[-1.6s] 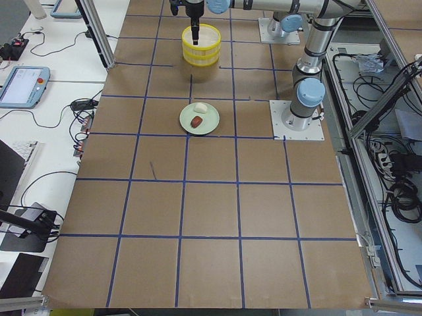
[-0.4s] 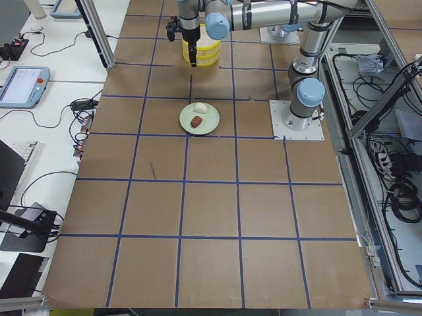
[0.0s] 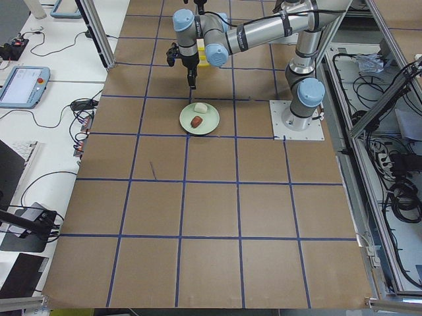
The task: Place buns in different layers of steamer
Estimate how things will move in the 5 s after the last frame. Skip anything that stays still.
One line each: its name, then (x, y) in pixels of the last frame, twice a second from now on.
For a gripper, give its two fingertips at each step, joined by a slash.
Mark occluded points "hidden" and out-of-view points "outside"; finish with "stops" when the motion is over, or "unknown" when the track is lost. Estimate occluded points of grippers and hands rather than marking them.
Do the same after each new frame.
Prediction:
white bun: (200, 108) (200, 108) (200, 108) (200, 108) (199, 106) (197, 101) (195, 97) hidden hidden hidden hidden
yellow steamer layer: (201, 39) (201, 39) (201, 38) (203, 32) (203, 26) (202, 20) (202, 14) (204, 9) (207, 5) (207, 6) (206, 10)
robot's left gripper: (194, 88)/(195, 76) (197, 98)/(199, 87) (199, 104)/(200, 93) (200, 107)/(201, 97) (201, 108)/(202, 101) (202, 108)/(202, 108) (197, 101)/(197, 100) (192, 63)/(192, 62) (198, 39)/(198, 39) (199, 43)/(198, 39) (196, 52)/(193, 42)
robot's right gripper: (203, 26)/(202, 17) (202, 31)/(201, 23) (202, 30)/(202, 28) (203, 24)/(203, 24) (201, 9)/(201, 9) (201, 4)/(201, 4) (201, 1)/(201, 1) outside outside stops

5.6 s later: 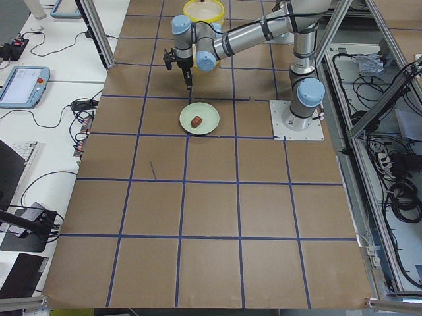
reddish-brown bun: (196, 122) (196, 122) (196, 122) (196, 120) (194, 116) (194, 111) (194, 110) (194, 110) (194, 110) (193, 109) (194, 82)
yellow steamer layer: (204, 14) (204, 22) (204, 31) (204, 36) (204, 37) (203, 39) stops
robot's left gripper: (190, 89)/(187, 80) (195, 116)/(192, 107) (197, 122)/(195, 113) (197, 121)/(196, 118) (194, 116)/(194, 116) (194, 109)/(194, 108) (194, 109)/(194, 108) (194, 109)/(194, 108) (194, 109)/(194, 108) (194, 109)/(194, 108) (191, 91)/(191, 90)
robot's right gripper: (204, 2)/(204, 2) (203, 13)/(203, 13) (205, 22)/(205, 21) (205, 24)/(205, 23) (205, 26)/(205, 25) (203, 27)/(203, 26) (202, 28)/(202, 27) (202, 29)/(202, 28) (202, 29)/(202, 28) (202, 31)/(202, 27) (199, 18)/(199, 8)

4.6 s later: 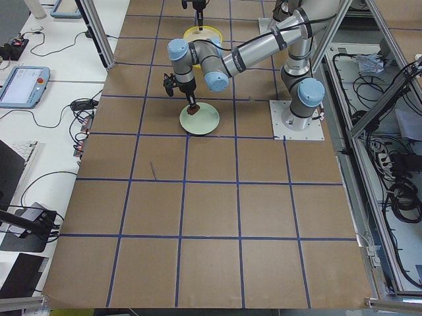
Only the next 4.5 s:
reddish-brown bun: (193, 109) (195, 75) (197, 49) (201, 46) (206, 43) stops
robot's left gripper: (194, 108)/(193, 107) (191, 81)/(191, 80) (199, 42)/(199, 42) (202, 33)/(201, 31) (203, 36)/(199, 26) (199, 36)/(194, 25) (197, 38)/(195, 27) (201, 48)/(201, 37) (203, 52)/(204, 40) (205, 53)/(206, 41)
robot's right gripper: (202, 31)/(201, 26) (199, 12)/(200, 2) outside outside outside outside outside stops

